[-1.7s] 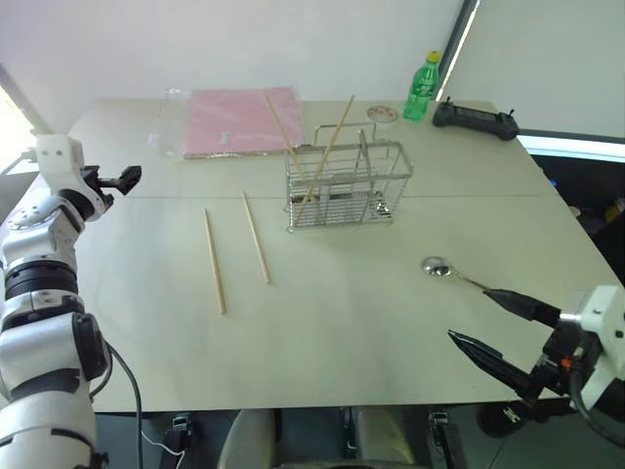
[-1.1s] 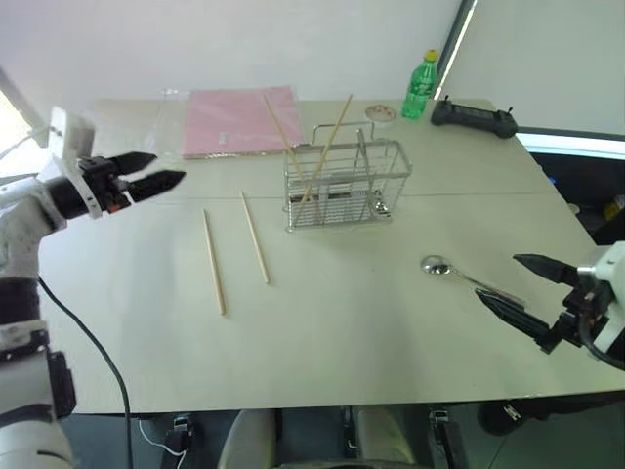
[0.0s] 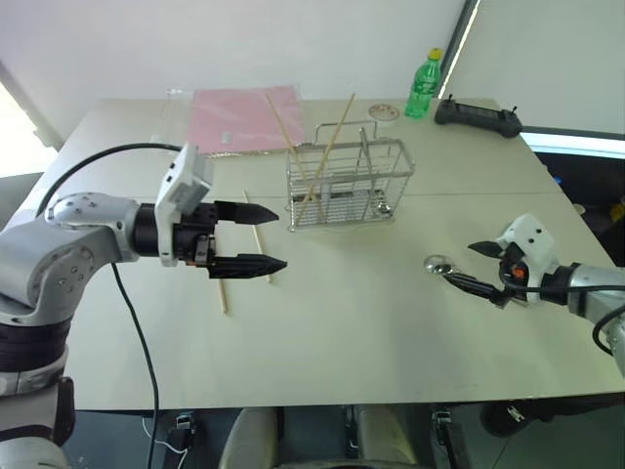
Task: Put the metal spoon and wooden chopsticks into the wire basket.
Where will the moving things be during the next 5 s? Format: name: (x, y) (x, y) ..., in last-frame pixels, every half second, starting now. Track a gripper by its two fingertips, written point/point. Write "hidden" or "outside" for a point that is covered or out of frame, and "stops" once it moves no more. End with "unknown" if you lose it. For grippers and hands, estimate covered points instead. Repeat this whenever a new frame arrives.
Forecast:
metal spoon: (473, 279) (473, 279) (472, 277) (462, 235) (439, 136) (406, 86) (384, 111) (377, 155) (374, 164) (383, 164) (391, 164)
left gripper: (287, 264)/(279, 218) (290, 271)/(284, 223) (293, 270)/(287, 221) (297, 251)/(290, 204) (303, 215)/(292, 171) (300, 196)/(285, 153) (295, 185)/(277, 142) (292, 178)/(273, 136) (263, 153)/(239, 118) (208, 170)/(190, 166) (221, 221)/(195, 215)
right gripper: (442, 276)/(468, 246) (444, 283)/(468, 258) (448, 273)/(468, 260) (445, 224)/(451, 220) (424, 124)/(432, 118) (397, 72)/(406, 70) (379, 81)/(388, 81) (390, 77)/(427, 79) (412, 179)/(443, 140) (401, 244)/(430, 200) (399, 226)/(435, 188)

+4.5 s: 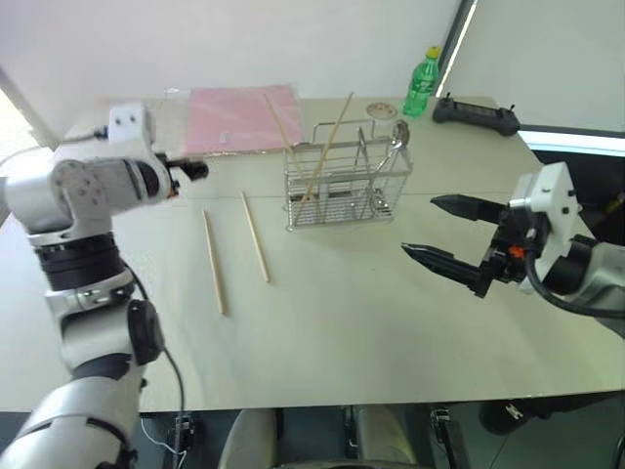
wooden chopstick: (215, 262) (215, 262) (225, 258) (218, 195) (251, 35) (321, 95) (317, 136) (317, 139) stops
left gripper: (208, 170)/(190, 166) (221, 221)/(195, 215) (227, 212)/(211, 212) (211, 144)/(198, 143) outside outside (356, 31)/(311, 28) (322, 102)/(283, 98) (288, 172)/(255, 168) (271, 206)/(247, 202) (264, 203)/(248, 202)
right gripper: (401, 244)/(430, 200) (399, 226)/(435, 188) (405, 212)/(444, 178) (410, 225)/(447, 190) (414, 227)/(452, 195) (421, 223)/(463, 193) (423, 224)/(465, 196) (415, 240)/(453, 209) (406, 256)/(440, 222) (402, 267)/(436, 232) (403, 270)/(437, 234)

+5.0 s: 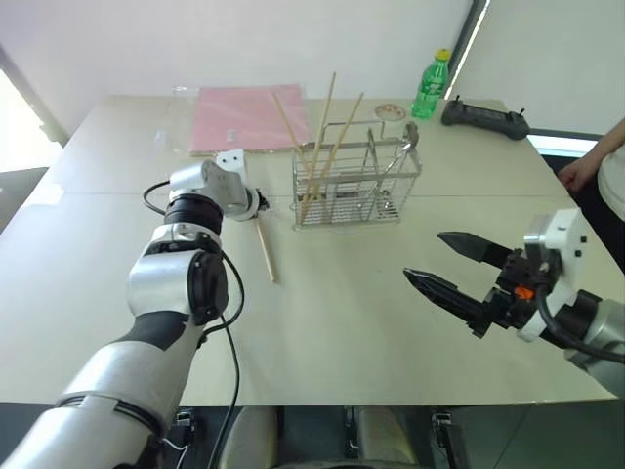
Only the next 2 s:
wooden chopstick: (317, 144) (323, 144) (330, 144) (324, 144) (324, 144)
wooden chopstick: (263, 235) (254, 229) (234, 0) (324, 88) (342, 117)
left gripper: (264, 203)/(248, 202) (254, 198)/(245, 198) outside (332, 0)/(325, 0) (359, 41)/(340, 35)
right gripper: (403, 270)/(437, 234) (402, 270)/(436, 234) (403, 268)/(436, 232) (410, 258)/(446, 226) (413, 246)/(450, 215)

